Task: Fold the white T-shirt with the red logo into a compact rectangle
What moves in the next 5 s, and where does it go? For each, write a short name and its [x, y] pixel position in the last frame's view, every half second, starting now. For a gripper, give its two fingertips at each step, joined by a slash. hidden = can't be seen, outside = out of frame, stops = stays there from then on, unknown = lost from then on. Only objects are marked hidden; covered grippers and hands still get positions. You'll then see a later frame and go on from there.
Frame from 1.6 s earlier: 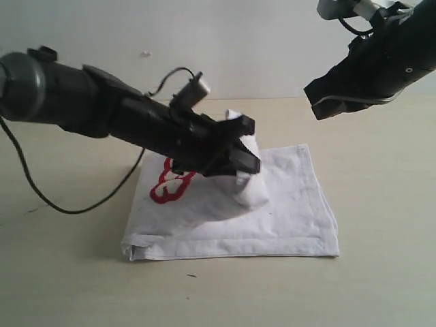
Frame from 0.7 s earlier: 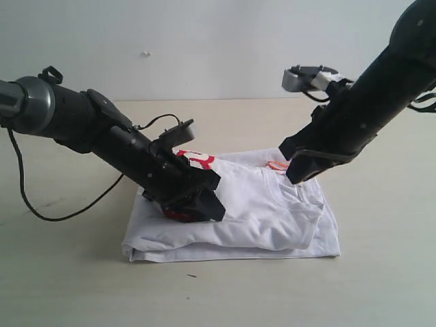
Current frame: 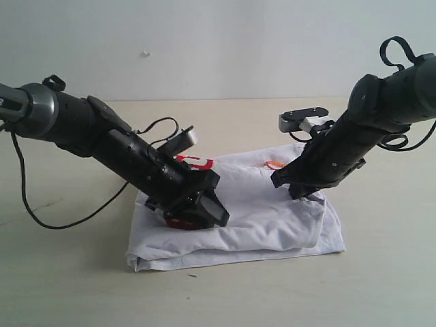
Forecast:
white T-shirt with red logo: [234, 209] [234, 209] [234, 209] [234, 209] [234, 209] [234, 209] [234, 209] [232, 209] [221, 211] [202, 213] [202, 213]
robot's left gripper: [212, 227]/[227, 223] [143, 145]/[159, 143] [88, 114]/[89, 114] [58, 173]/[58, 173] [17, 133]/[18, 133] outside outside outside outside outside outside
robot's right gripper: [292, 195]/[302, 192] [302, 153]/[313, 150] [332, 149]/[343, 144] [349, 149]/[362, 145] [374, 145]/[389, 140] [402, 119]/[418, 114] [372, 153]/[387, 149] [317, 196]/[329, 193] [294, 225]/[303, 221] [281, 204]/[292, 200] [306, 145]/[318, 140]

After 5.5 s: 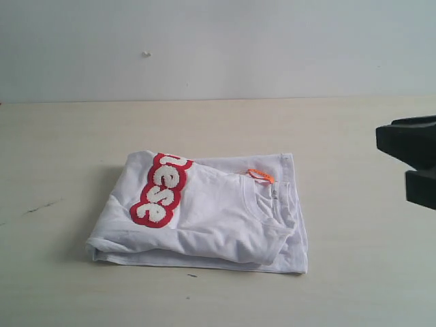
robot's right gripper: [381, 136]/[396, 129] [415, 117]/[431, 109] [414, 118]/[430, 111] [414, 118]/[430, 111] [414, 118]/[430, 111] [414, 118]/[430, 111] [414, 119]/[430, 111] [413, 119]/[430, 112] [413, 120]/[429, 112] [413, 121]/[429, 113] outside

